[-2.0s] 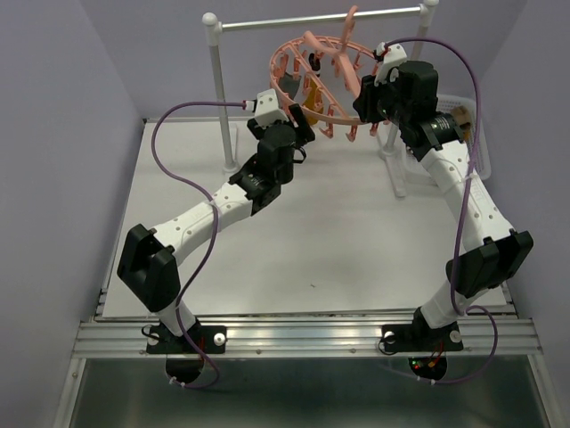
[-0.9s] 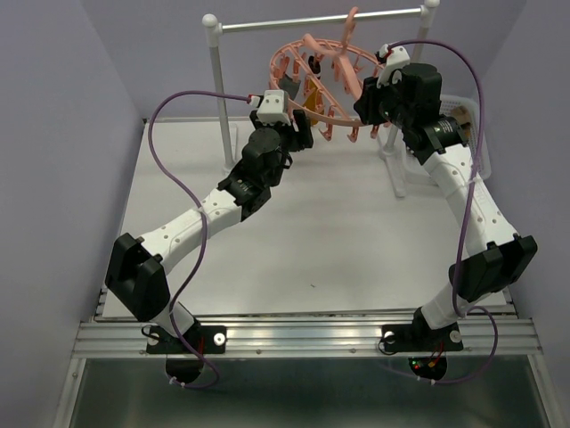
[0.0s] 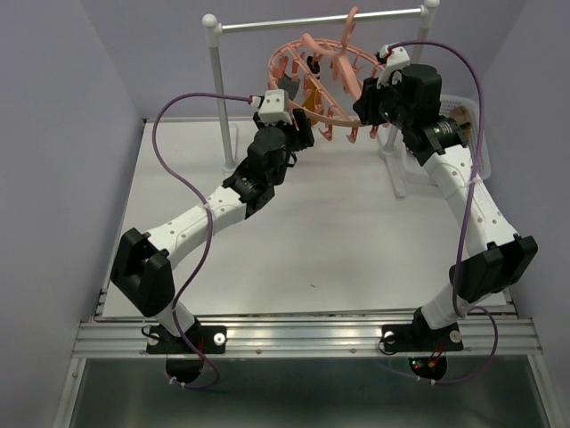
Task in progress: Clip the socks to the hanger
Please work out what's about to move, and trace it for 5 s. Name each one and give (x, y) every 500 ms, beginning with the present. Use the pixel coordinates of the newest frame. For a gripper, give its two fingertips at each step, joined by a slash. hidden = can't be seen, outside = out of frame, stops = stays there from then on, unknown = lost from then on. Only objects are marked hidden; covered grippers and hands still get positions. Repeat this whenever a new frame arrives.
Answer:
robot's left gripper: (286, 119)/(309, 118) (291, 117)/(300, 116) (285, 119)/(310, 122) (274, 127)/(298, 134) (271, 126)/(296, 144) (278, 126)/(304, 142) (283, 116)/(311, 130) (286, 112)/(314, 125) (290, 112)/(315, 123) (292, 108)/(316, 118) (296, 108)/(316, 117)

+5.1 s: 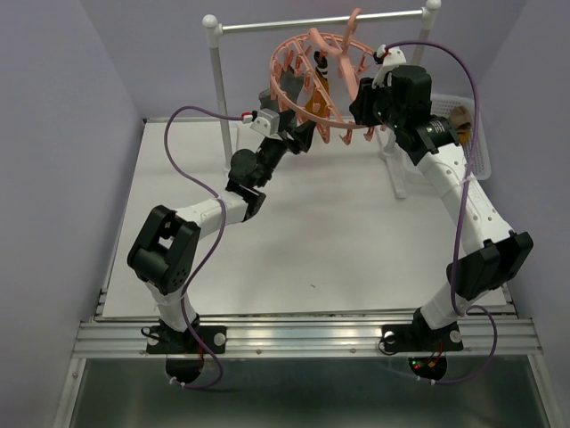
mustard sock with striped cuff: (318, 91) (318, 91) (318, 91) (320, 91) (321, 92) (318, 93) (314, 96) (305, 98) stops
grey sock: (281, 106) (281, 106) (281, 106) (283, 105) (283, 106) (282, 109) (279, 113) (277, 118) stops
robot's left gripper: (297, 109)/(316, 117) (300, 110)/(314, 116) (297, 109)/(307, 114) (300, 115)/(309, 121) (292, 109)/(309, 122) (295, 111)/(310, 126) (289, 112)/(303, 134) (292, 129)/(300, 144) (290, 139)/(300, 155) (294, 144)/(304, 157) (294, 127)/(308, 144)

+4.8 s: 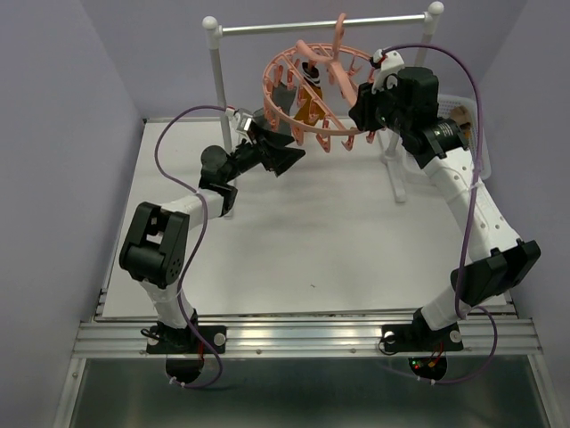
robot's left gripper: (294, 138)/(305, 151) (294, 115)/(313, 136) (292, 115)/(313, 135) (284, 126)/(307, 145) (281, 126)/(304, 144) (284, 131)/(306, 147) (287, 128)/(310, 144) (287, 127)/(313, 140) (284, 120)/(310, 131) (286, 119)/(313, 130) (290, 120)/(309, 129)

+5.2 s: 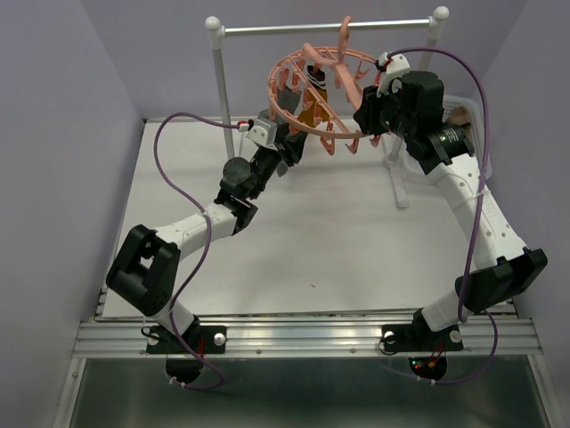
pink round clip hanger: (327, 91) (327, 91) (331, 92) (337, 91) (344, 90) (348, 88) (349, 88) (350, 87) stops
mustard sock with striped cuff: (313, 102) (313, 102) (317, 103) (323, 103) (329, 101) (329, 101) (330, 101) stops
grey sock: (281, 124) (281, 124) (283, 124) (286, 123) (291, 122) (292, 121) (295, 120) stops
robot's left gripper: (293, 122)/(307, 129) (300, 124)/(308, 129) (302, 126)/(309, 131) (299, 125)/(306, 128) (298, 123)/(306, 125) (299, 123)/(307, 126) (301, 123)/(308, 126) (302, 122)/(310, 125) (305, 122)/(312, 124) stops
robot's right gripper: (353, 116)/(361, 113) (354, 116)/(362, 113) (355, 118)/(363, 115) (345, 119)/(377, 108) (358, 101)/(393, 92) (423, 126)/(461, 138) (429, 145)/(457, 159) (421, 140)/(443, 152) (417, 151)/(426, 155) (419, 149)/(419, 149) (442, 130)/(442, 130)

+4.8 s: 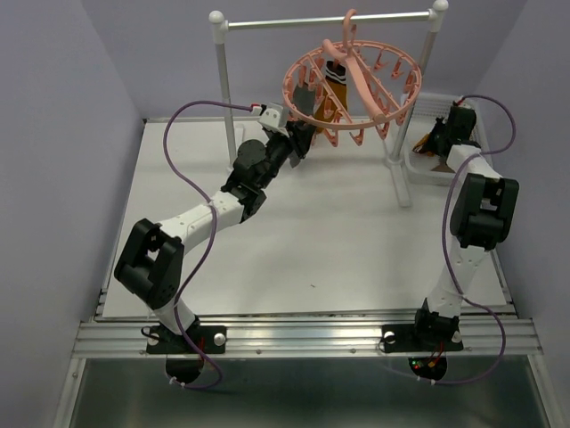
pink round clip hanger: (352, 84) (352, 83) (352, 82) (352, 81) (352, 79) (352, 78) (352, 76) stops
mustard sock with striped cuff: (438, 144) (442, 145) (440, 150) (438, 154) (437, 155) (437, 156) (436, 157) (435, 157) (435, 158) (441, 149) (443, 139)
mustard sock with striped cuff: (331, 97) (331, 96) (331, 94) (331, 92) (330, 90) (329, 89) (327, 87) (324, 85) (322, 83) stops
robot's right gripper: (429, 143)/(429, 143) (462, 132)/(462, 132) (483, 122)/(483, 122) (424, 155)/(427, 154) (420, 147)/(433, 145) (417, 141)/(432, 139) (417, 150)/(431, 146) (416, 159)/(430, 156) (421, 162)/(423, 161) (429, 154)/(429, 154) (452, 119)/(452, 119)

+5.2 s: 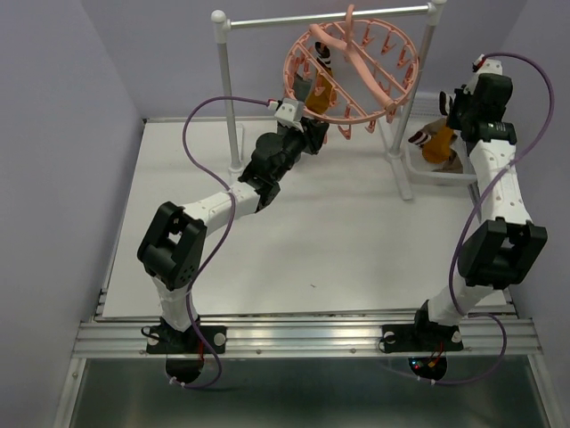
mustard sock with striped cuff: (442, 136) (452, 118) (411, 148) (383, 187) (336, 183) (336, 185) (333, 182) (336, 183) (335, 179) stops
robot's right gripper: (452, 114)/(452, 114) (474, 77)/(474, 77) (425, 123)/(425, 123) (386, 163)/(386, 163) (346, 162)/(346, 162) (339, 158)/(339, 158) (340, 153)/(340, 153) (339, 156)/(339, 156) (338, 152)/(338, 152) (332, 155)/(332, 155) (333, 153)/(333, 153)

